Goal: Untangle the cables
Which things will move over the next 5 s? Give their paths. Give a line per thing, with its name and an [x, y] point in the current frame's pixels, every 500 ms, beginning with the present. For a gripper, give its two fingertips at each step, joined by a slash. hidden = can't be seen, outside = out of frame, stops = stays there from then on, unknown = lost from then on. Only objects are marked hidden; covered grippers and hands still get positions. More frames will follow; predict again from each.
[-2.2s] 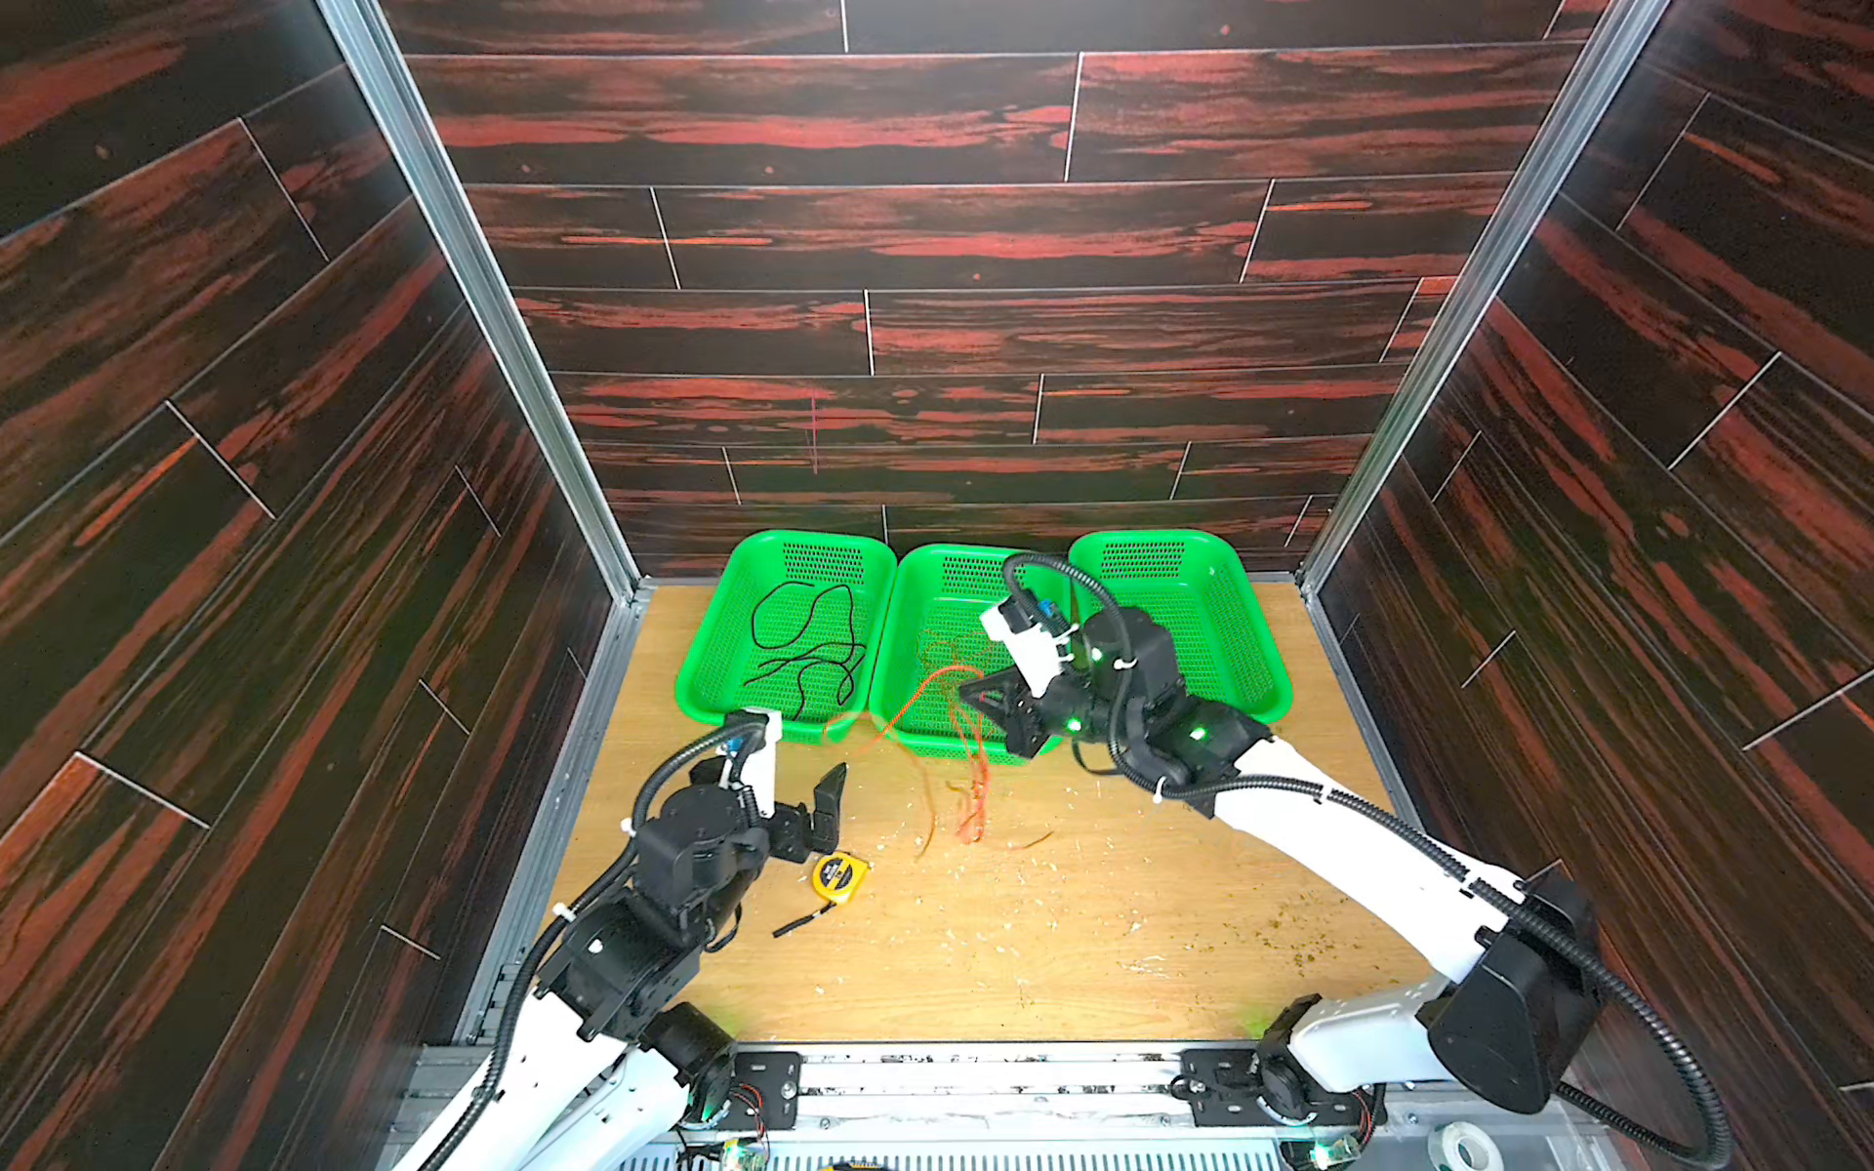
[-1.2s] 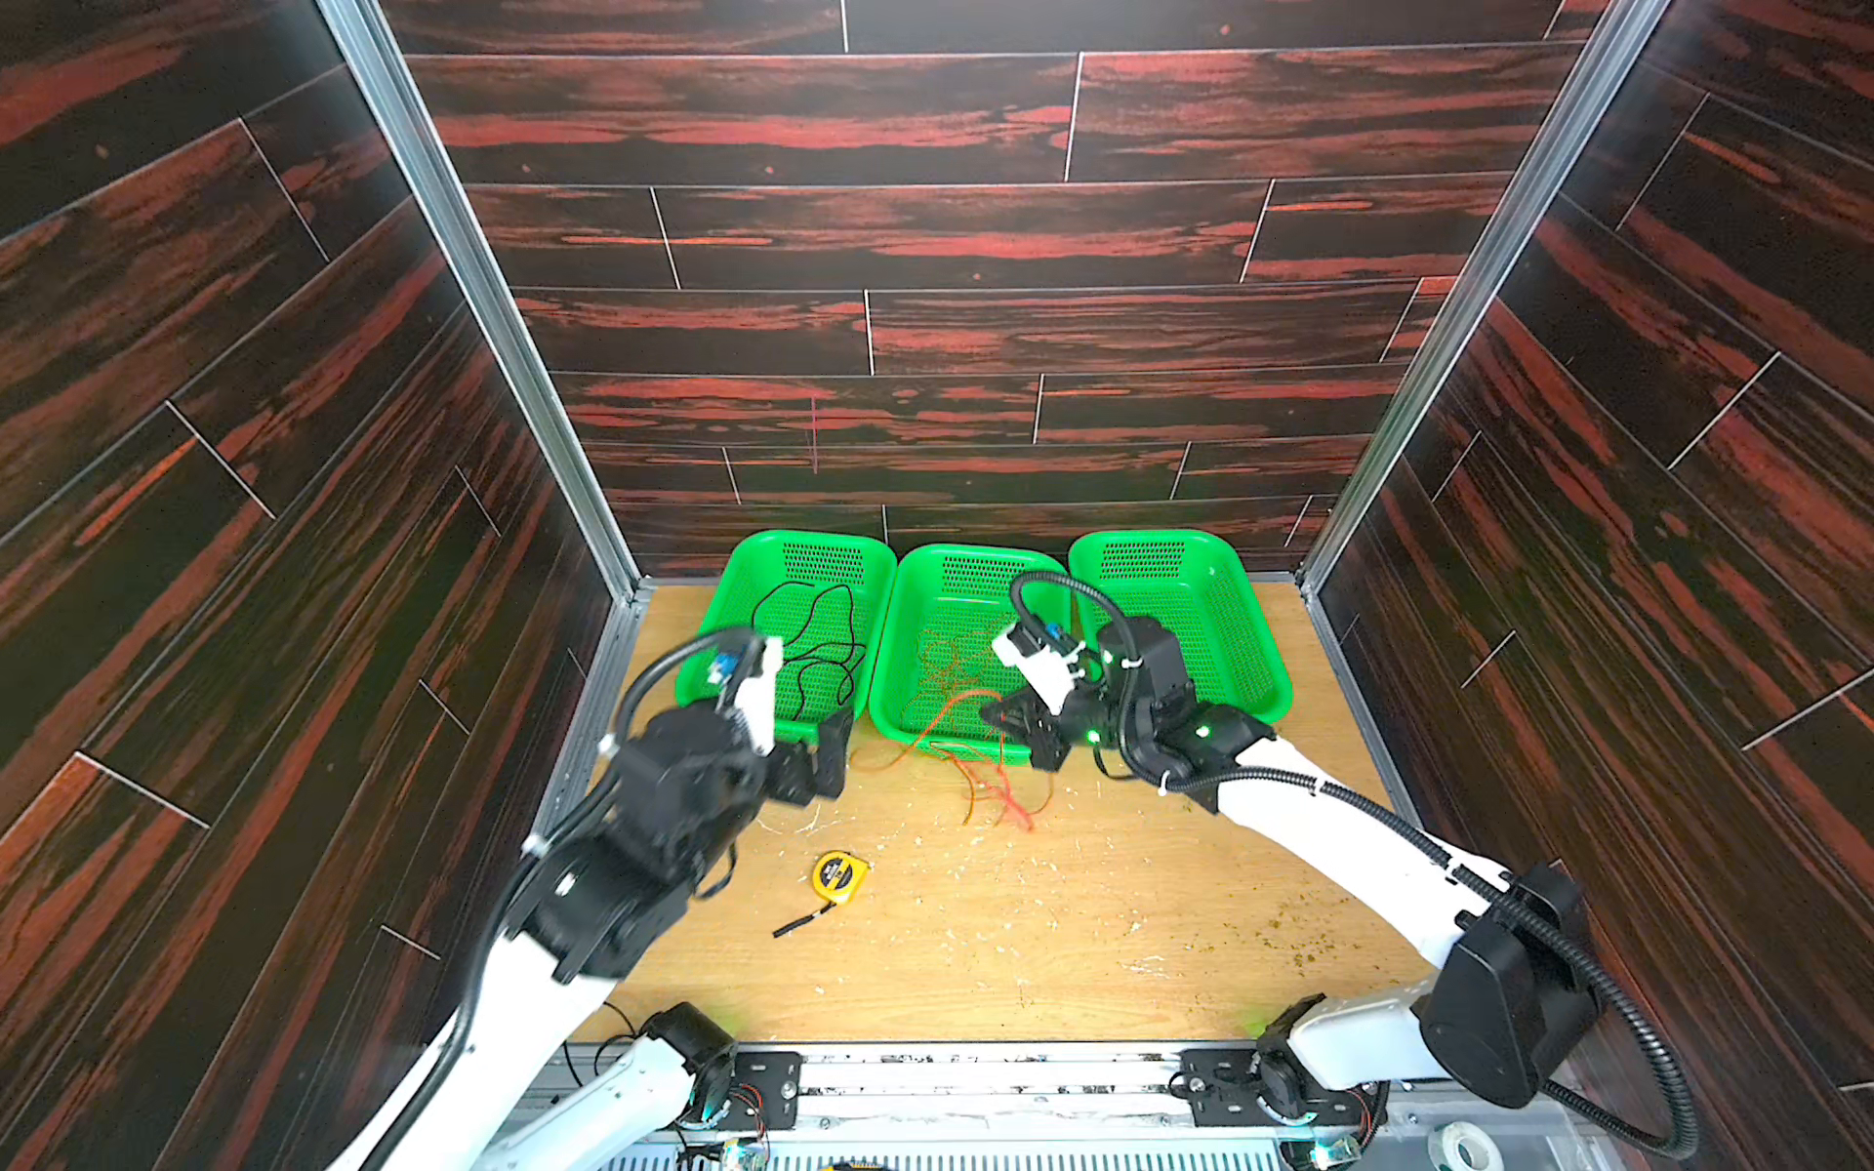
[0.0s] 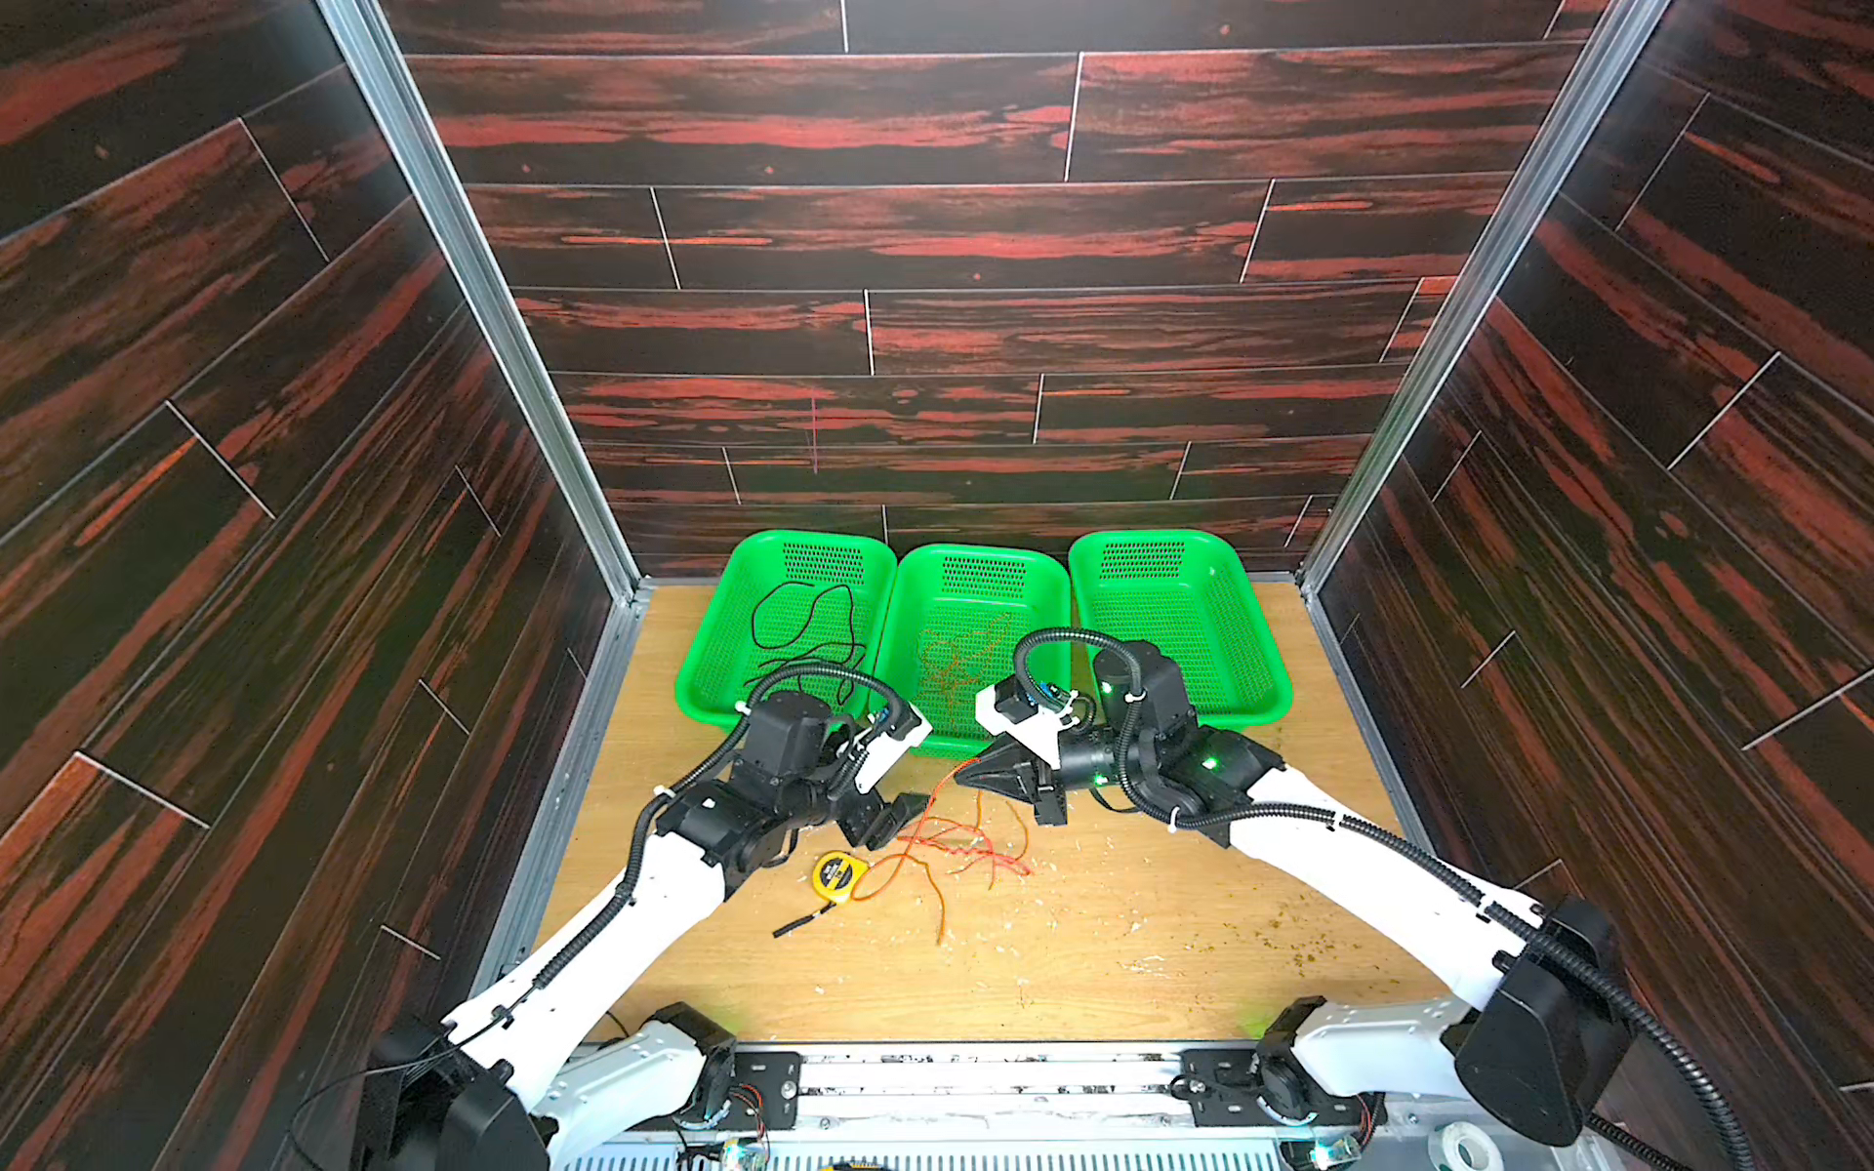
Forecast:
thin red cable: [981, 834] [976, 829] [975, 823] [970, 807] [995, 747] [1024, 680] [1090, 611] [1174, 585] [1180, 635] [1168, 634] [1157, 632]
red-orange cable: [943, 852] [940, 855] [945, 855] [941, 842] [936, 832] [931, 822] [930, 804] [934, 773] [944, 742] [948, 714] [953, 687]
thin orange cable: [934, 864] [932, 867] [931, 867] [926, 861] [923, 847] [921, 831] [923, 810] [927, 779] [935, 748] [939, 722] [943, 696]
robot's left gripper: [900, 756]/[932, 803] [909, 778]/[941, 829] [907, 788]/[943, 840] [917, 803]/[925, 813] [879, 793]/[880, 794] [863, 796]/[865, 797] [869, 797]/[870, 798] [872, 761]/[874, 762] [887, 741]/[889, 742] [895, 732]/[897, 734] [885, 693]/[887, 694]
robot's right gripper: [954, 772]/[954, 771] [951, 775]/[951, 774] [948, 774]/[948, 773] [947, 770]/[947, 769] [1033, 719]/[1033, 718] [1116, 646]/[1116, 646] [1175, 536]/[1176, 536] [1258, 531]/[1260, 531] [1212, 613]/[1239, 617] [1192, 607]/[1226, 607] [1014, 767]/[1022, 754]

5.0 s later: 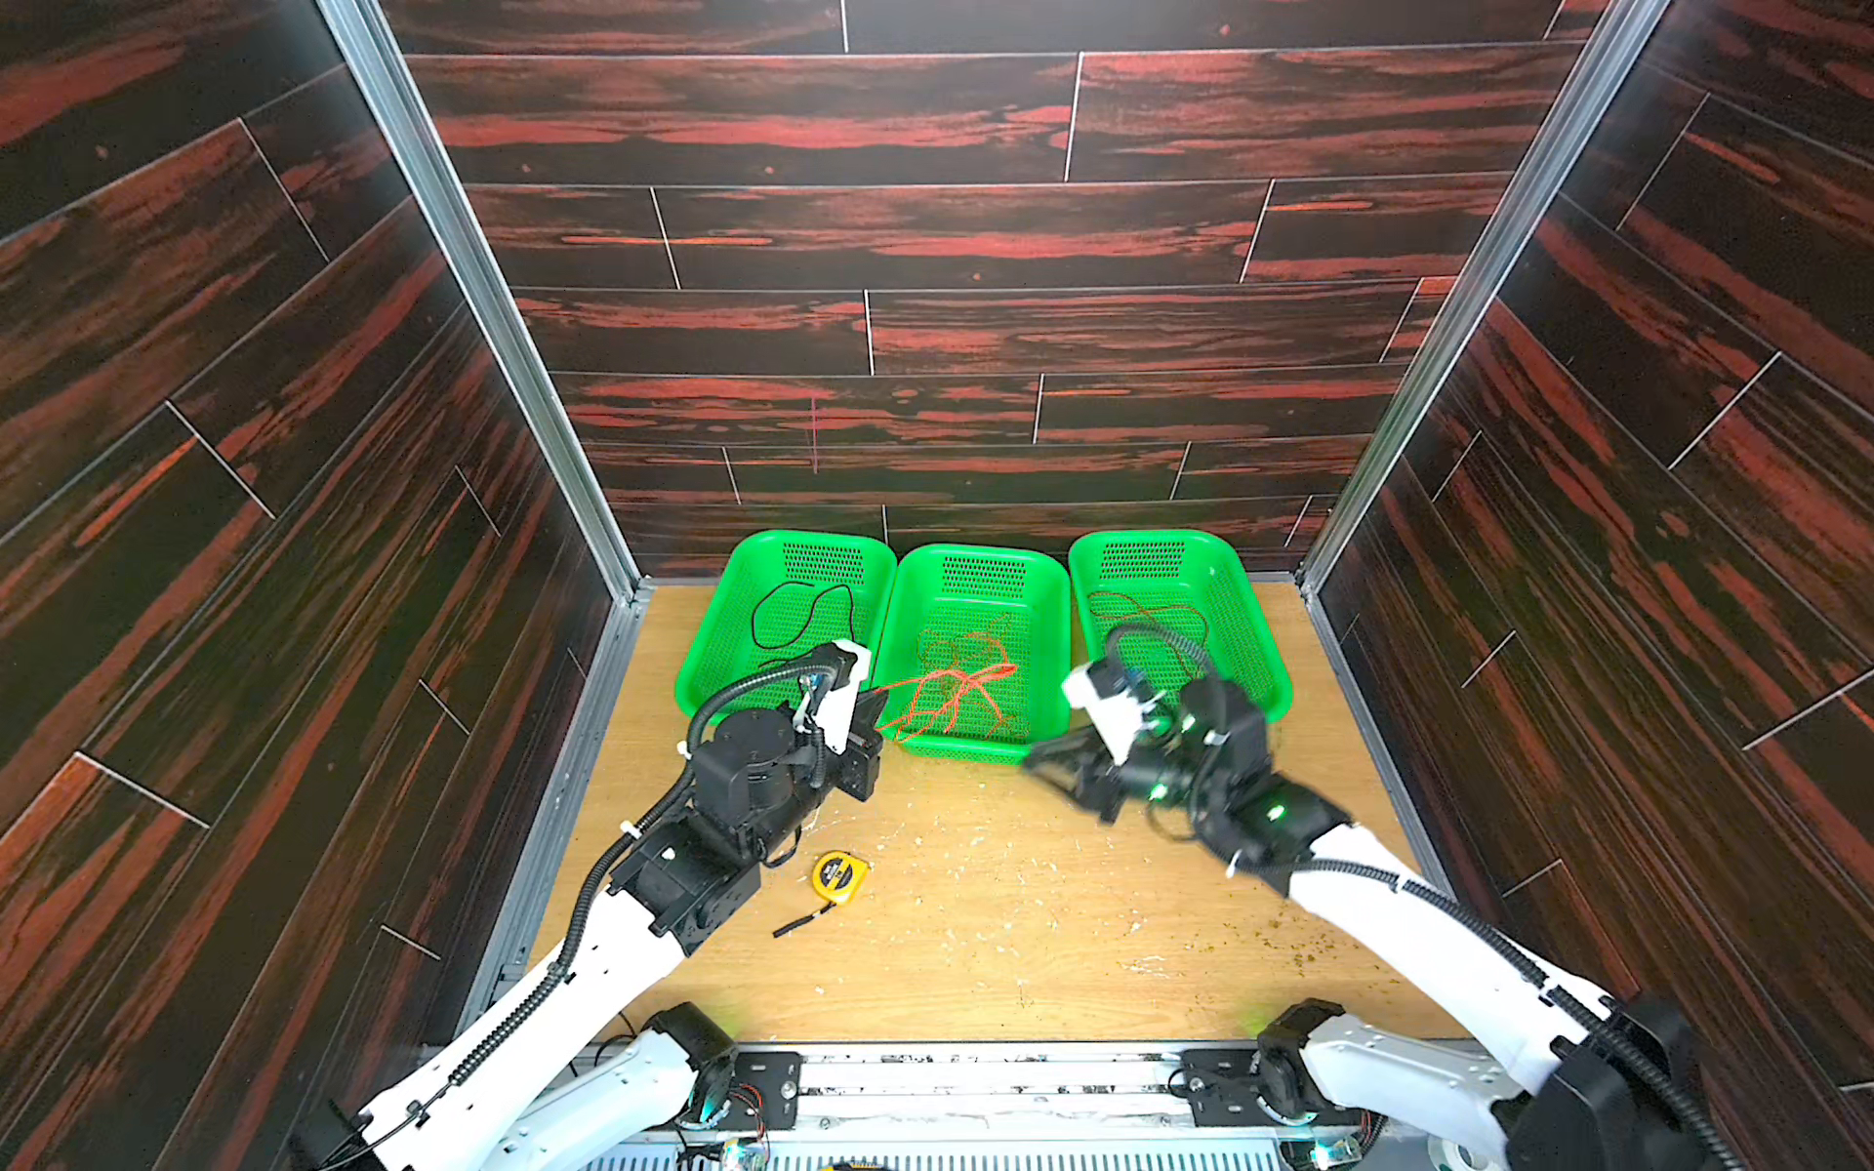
red-orange cable: [952, 688] [951, 687] [947, 691] [951, 694] [956, 704] [957, 720] [971, 736] [980, 745] [971, 727] [955, 694] [941, 689]
thin orange cable: [943, 697] [939, 695] [935, 699] [939, 698] [941, 706] [938, 723] [947, 736] [952, 744] [945, 724] [935, 684] [924, 679]
robot's left gripper: [884, 694]/[886, 695] [884, 695]/[885, 696] [887, 699]/[889, 700] [859, 701]/[860, 702] [849, 711]/[851, 712] [859, 719]/[861, 720] [893, 731]/[895, 733] [909, 735]/[910, 736] [889, 710]/[925, 744] [856, 706]/[919, 734] [894, 690]/[948, 709]
robot's right gripper: [1022, 759]/[1031, 747] [968, 743]/[977, 728] [944, 694]/[954, 685] [972, 705]/[972, 705] [1055, 715]/[1056, 715] [1078, 729]/[1079, 729] [1101, 728]/[1122, 711] [986, 746]/[1006, 720] [986, 717]/[987, 717] [979, 678]/[980, 677] [959, 683]/[960, 682]

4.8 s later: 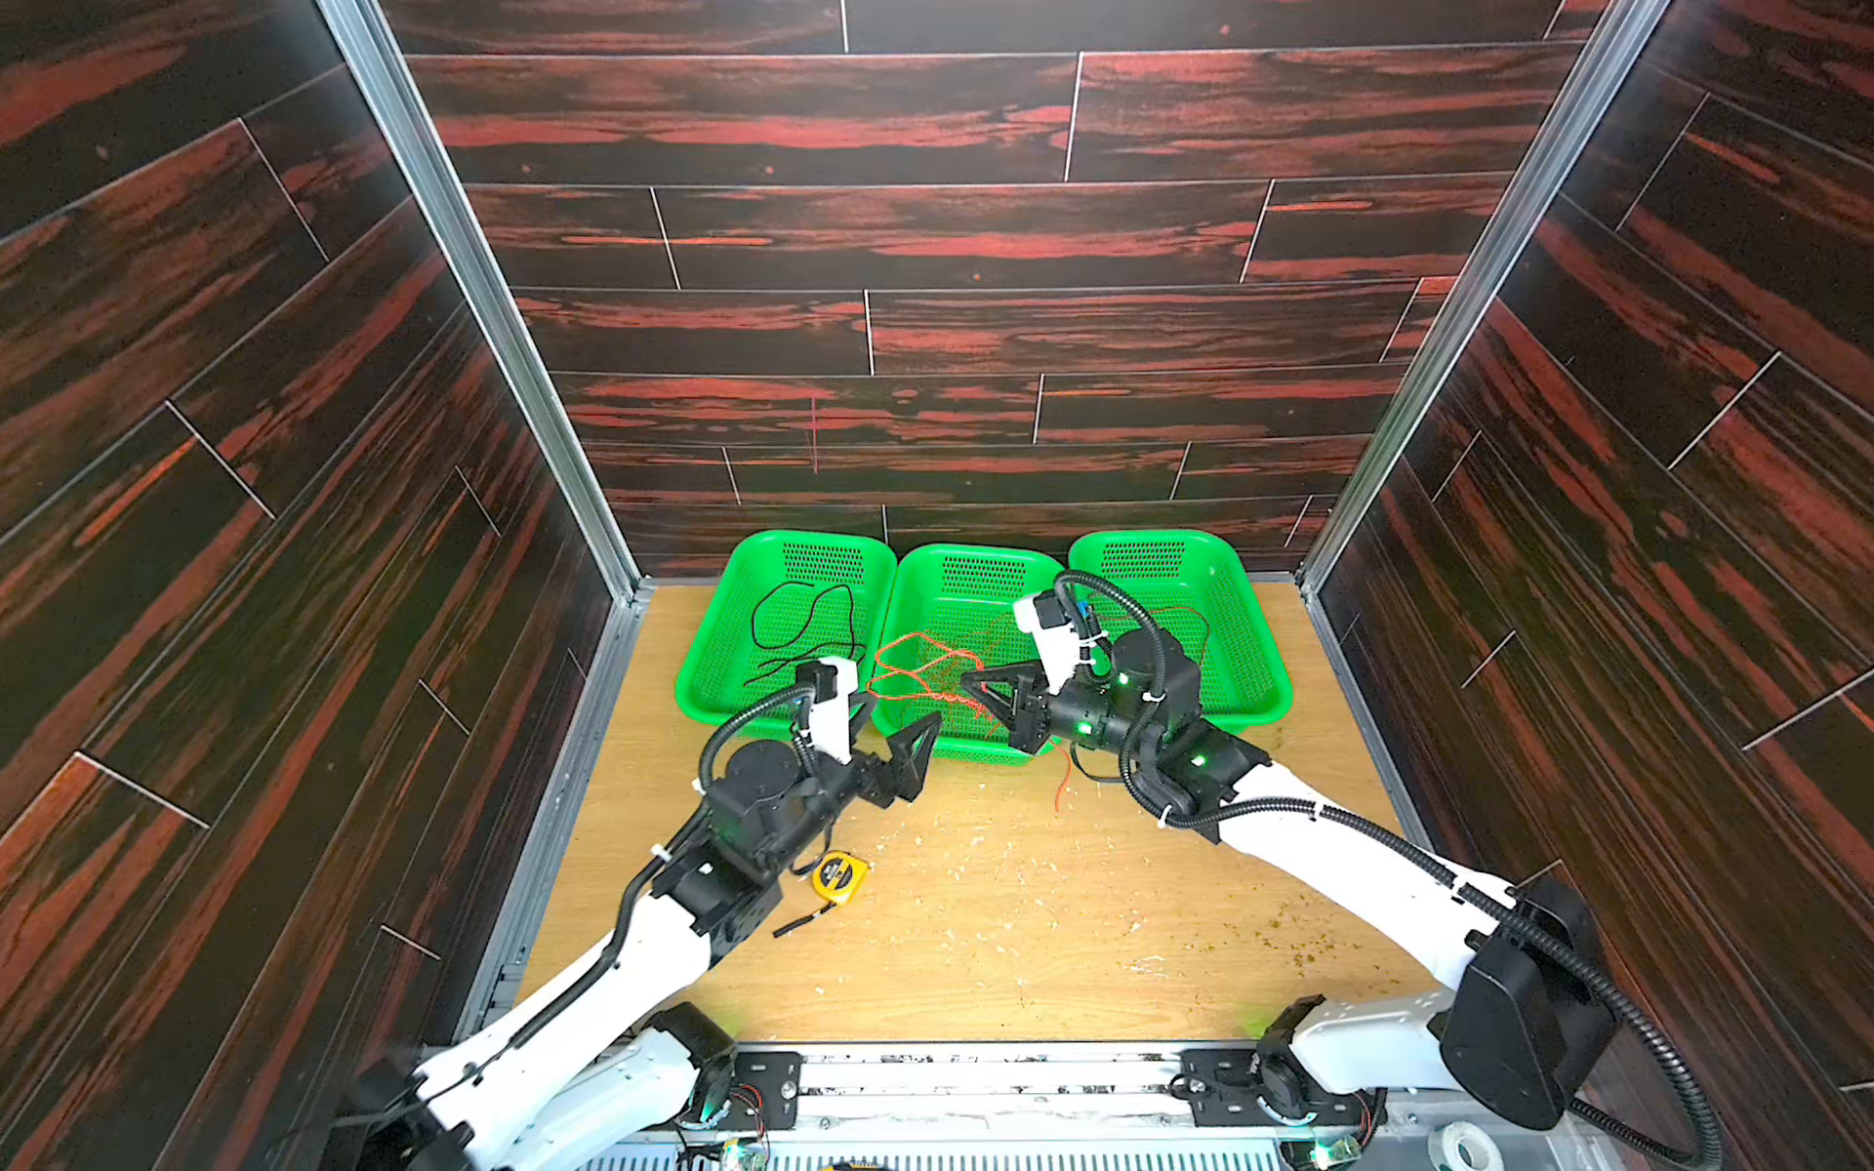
red-orange cable: [946, 682] [936, 696] [933, 694] [941, 704] [947, 737] [944, 741] [954, 729] [963, 714] [975, 706] [986, 694] [998, 686]
thin orange cable: [928, 670] [919, 687] [919, 687] [931, 703] [943, 732] [943, 733] [954, 716] [963, 694] [966, 685] [978, 673] [987, 670]
robot's left gripper: [878, 696]/[938, 716] [908, 680]/[949, 693] [908, 688]/[911, 689] [885, 733]/[888, 735] [908, 765]/[911, 767] [913, 762]/[915, 764] [921, 743]/[924, 745] [937, 728]/[940, 729] [943, 727]/[945, 729] [944, 734]/[952, 739] [914, 701]/[952, 727]
robot's right gripper: [966, 673]/[967, 672] [953, 692]/[954, 691] [955, 702]/[956, 701] [1016, 693]/[1017, 693] [1062, 697]/[1063, 697] [1066, 726]/[1092, 710] [1060, 715]/[1085, 697] [979, 707]/[988, 699] [977, 660]/[982, 656] stops

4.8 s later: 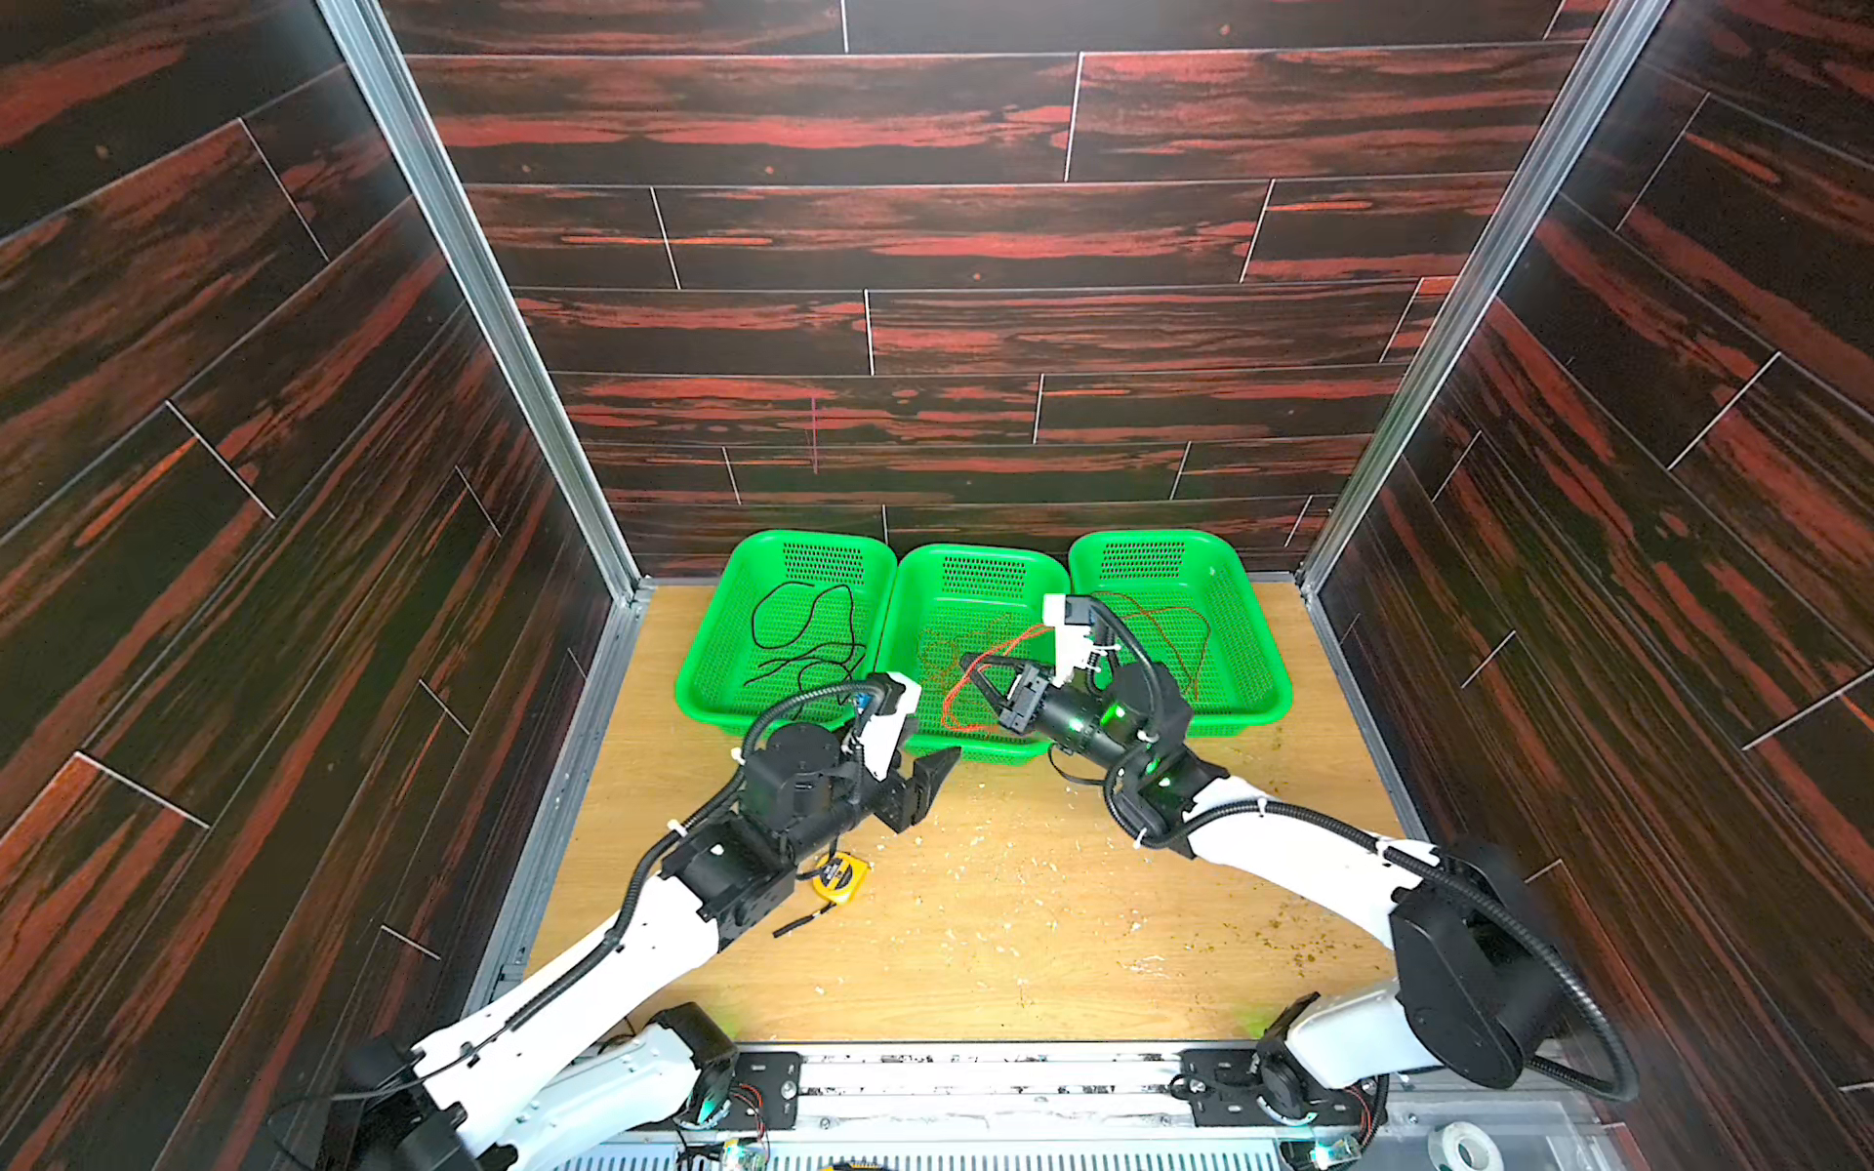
red-orange cable: [998, 685] [998, 687] [998, 688] [995, 693] [1000, 720] [1008, 742] [1019, 755] [1027, 765] [1026, 768] [1024, 765] [1020, 754]
robot's left gripper: [918, 724]/[957, 751] [933, 693]/[963, 714] [947, 714]/[960, 723] [951, 716]/[953, 717] [924, 716]/[925, 717] [911, 717]/[913, 718] [916, 728]/[918, 729] [924, 739]/[926, 740] [918, 738]/[919, 739] [901, 736]/[902, 737] [933, 736]/[935, 737]
robot's right gripper: [970, 654]/[970, 654] [961, 685]/[961, 685] [960, 687]/[960, 687] [972, 690]/[973, 690] [1015, 703]/[1016, 703] [1067, 716]/[1068, 716] [1094, 725]/[1094, 725] [1108, 732]/[1108, 732] [1109, 739]/[1109, 739] [1111, 742]/[1111, 742] [1083, 709]/[1083, 708]

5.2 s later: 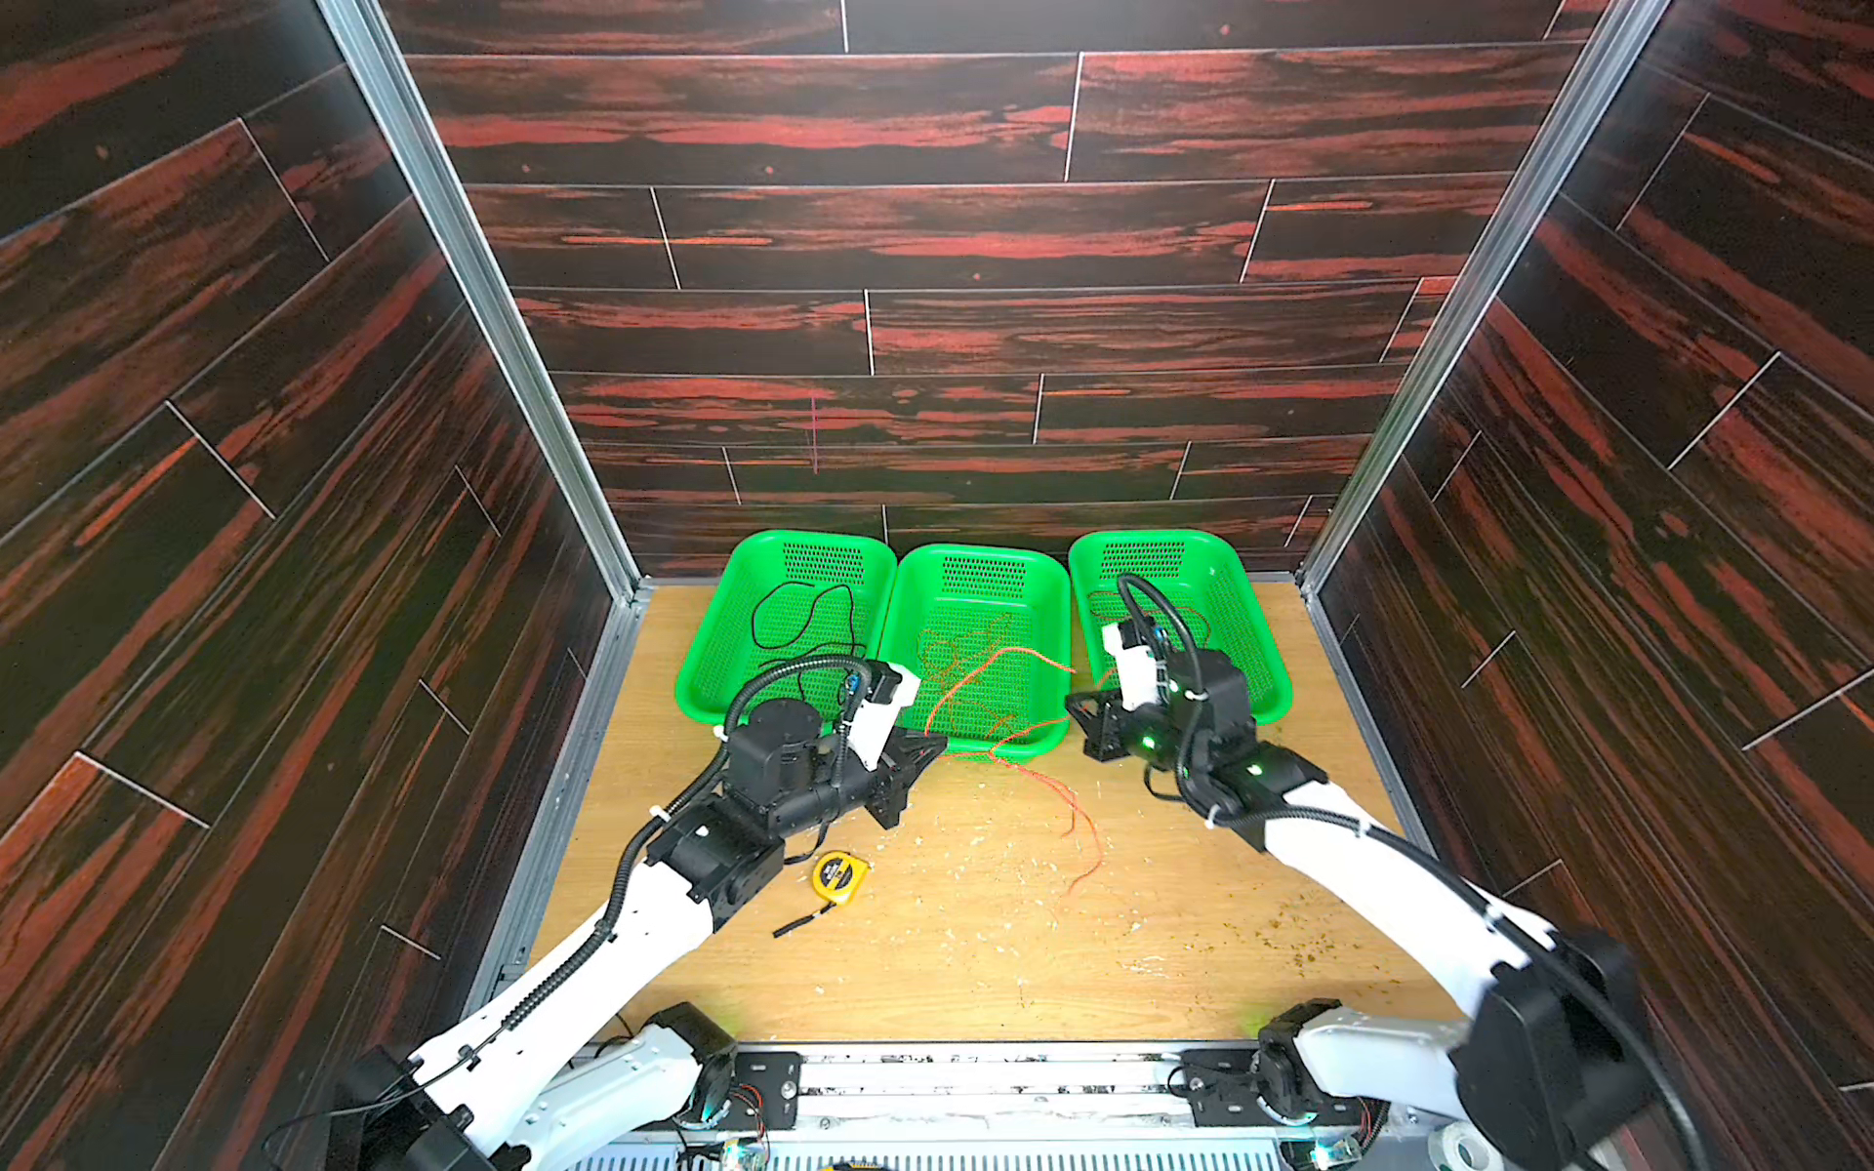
red-orange cable: [1019, 749] [998, 764] [990, 732] [967, 711] [952, 695] [954, 677] [960, 658] [986, 638] [993, 623] [973, 615] [953, 608]
thin orange cable: [981, 676] [990, 703] [975, 670] [952, 646] [932, 633] [927, 636] [923, 643] [924, 666] [918, 677] [900, 671] [882, 666]
robot's left gripper: [945, 742]/[946, 743] [980, 745]/[981, 746] [956, 717]/[957, 718] [928, 697]/[929, 698] [910, 673]/[912, 674] [903, 661]/[905, 662] [890, 663]/[891, 664] [869, 675]/[870, 675] [811, 699]/[849, 712] [939, 709]/[979, 751] [1005, 727]/[1031, 756]
robot's right gripper: [1071, 695]/[1071, 695] [985, 692]/[986, 692] [1016, 699]/[1031, 695] [1062, 733]/[1087, 724] [1018, 812]/[1038, 799] [1010, 798]/[1010, 798] [1031, 778]/[1032, 778] [1059, 763]/[1060, 763] [1088, 752]/[1089, 752] [1064, 738]/[1064, 738] [1054, 735]/[1054, 735]

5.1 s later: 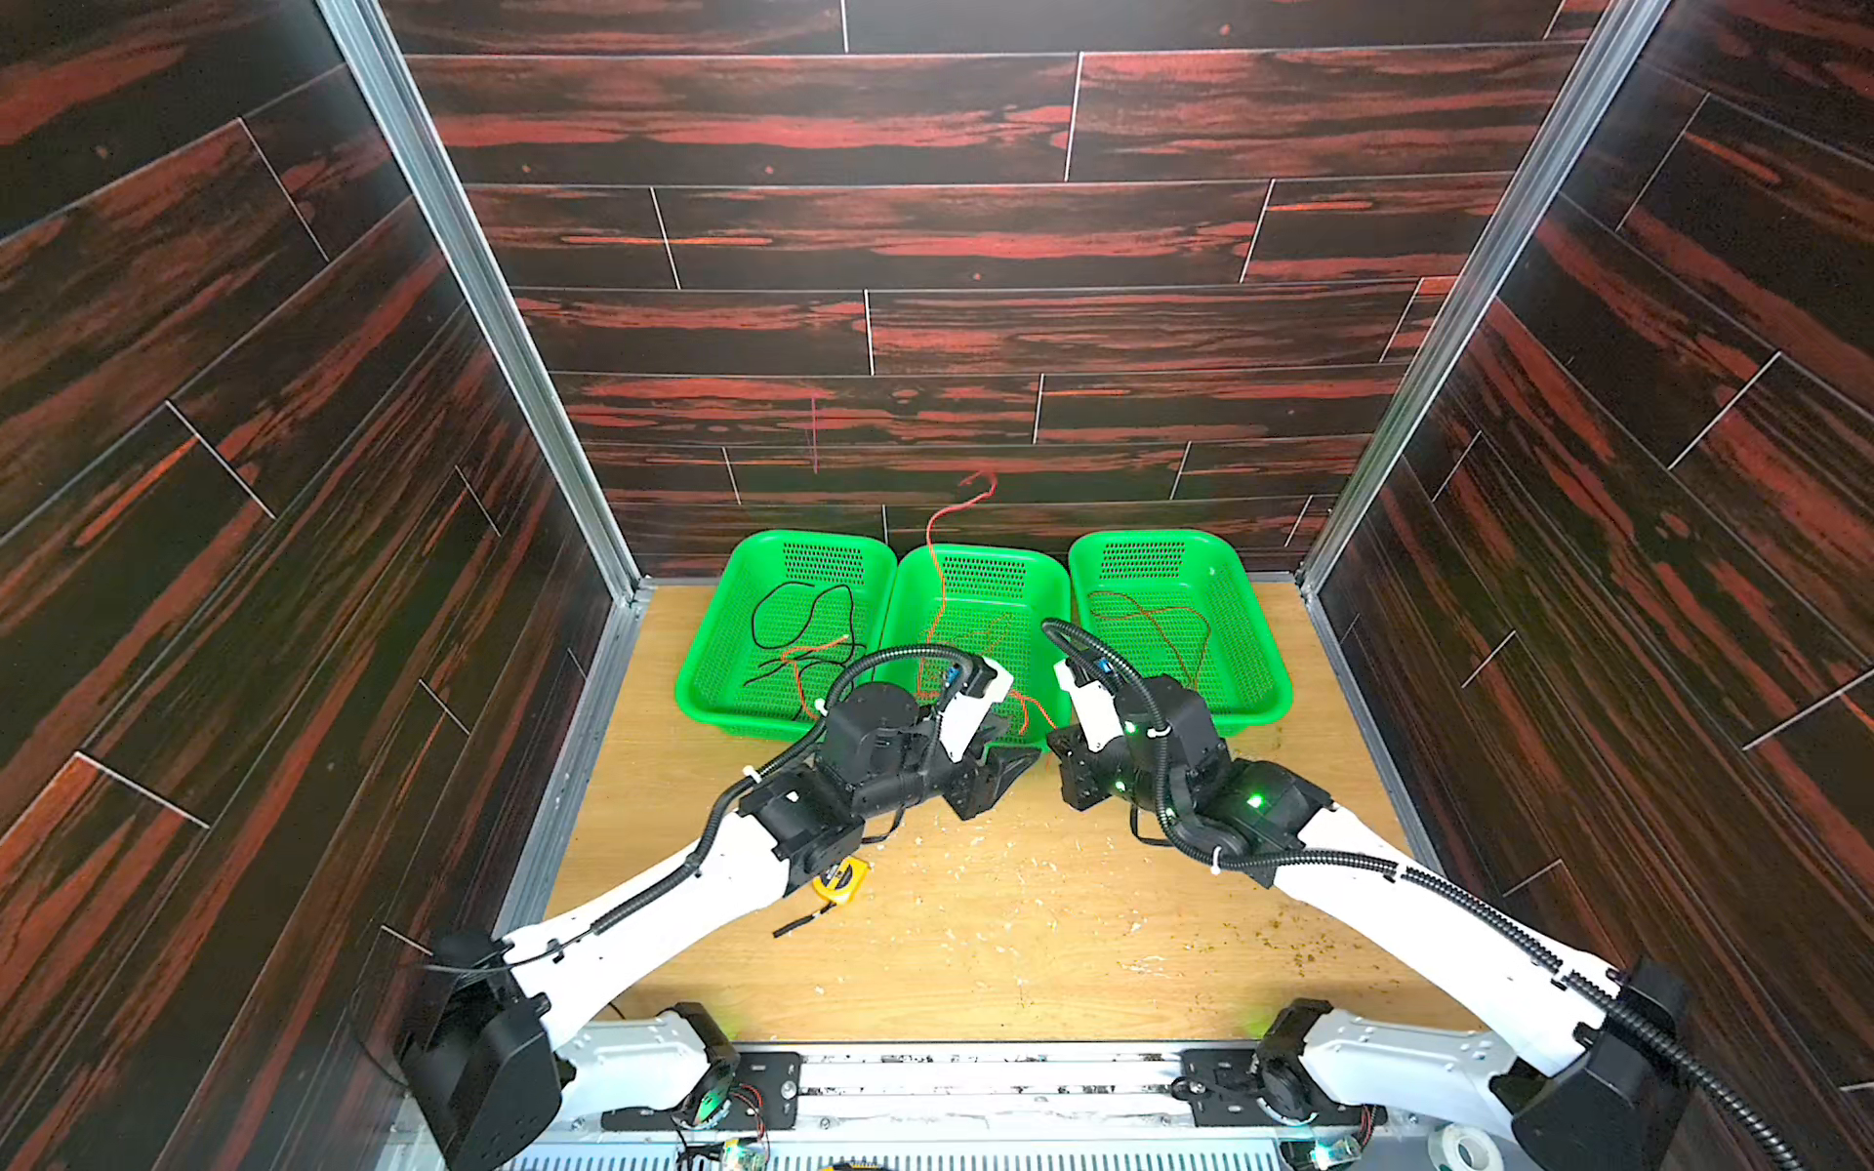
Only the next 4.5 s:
red-orange cable: [949, 606] [945, 603] [942, 599] [952, 602] [974, 631] [983, 662] [982, 649] [963, 634] [959, 676] [908, 626]
thin orange cable: [879, 665] [875, 671] [872, 678] [879, 680] [917, 694] [954, 721] [957, 723] [949, 741] [932, 817] [949, 793]
robot's left gripper: [1009, 724]/[1037, 752] [1005, 713]/[1036, 730] [1001, 718]/[1022, 727] [1013, 720]/[1014, 720] [956, 702]/[957, 703] [894, 707]/[894, 708] [930, 711]/[931, 712] [1008, 734]/[1008, 735] [1021, 754]/[1022, 755] [984, 720]/[1022, 752]
robot's right gripper: [1052, 732]/[1052, 732] [1043, 732]/[1044, 732] [1031, 732]/[1032, 731] [1040, 734]/[1041, 734] [1097, 710]/[1098, 710] [1097, 705]/[1098, 705] [1115, 683]/[1116, 683] [1088, 671]/[1088, 671] [1030, 679]/[1030, 679] [1034, 692]/[1035, 692]

